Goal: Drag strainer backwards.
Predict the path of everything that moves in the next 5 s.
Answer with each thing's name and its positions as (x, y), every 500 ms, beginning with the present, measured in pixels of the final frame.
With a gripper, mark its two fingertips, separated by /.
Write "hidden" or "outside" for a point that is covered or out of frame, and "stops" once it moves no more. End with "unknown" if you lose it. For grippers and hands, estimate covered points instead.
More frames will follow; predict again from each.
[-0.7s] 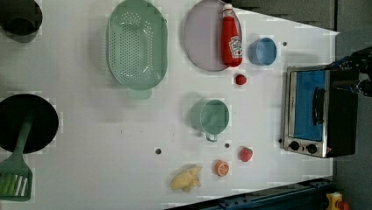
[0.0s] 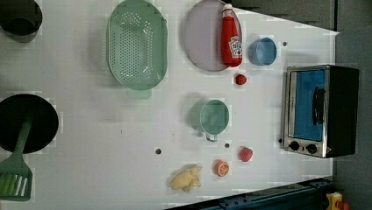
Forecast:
green oval strainer: (137, 45) (137, 45) (137, 45) (137, 45) (139, 51) (136, 53) (137, 61) (140, 77) (143, 94) (145, 110) (146, 127)
black robot gripper: outside outside (151, 80)/(161, 110) (138, 58)/(145, 88) (138, 58)/(142, 87) (132, 62)/(138, 92) (133, 72)/(140, 101) (135, 87)/(141, 117) (137, 103)/(141, 133) (134, 119)/(139, 149) (132, 135)/(139, 165)

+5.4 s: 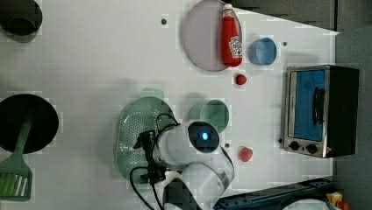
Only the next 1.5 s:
green oval strainer: (146, 140) (145, 150) stops
black robot gripper: (133, 147)/(139, 178) (132, 157)/(139, 187) (169, 126)/(180, 156) (206, 95)/(221, 126)

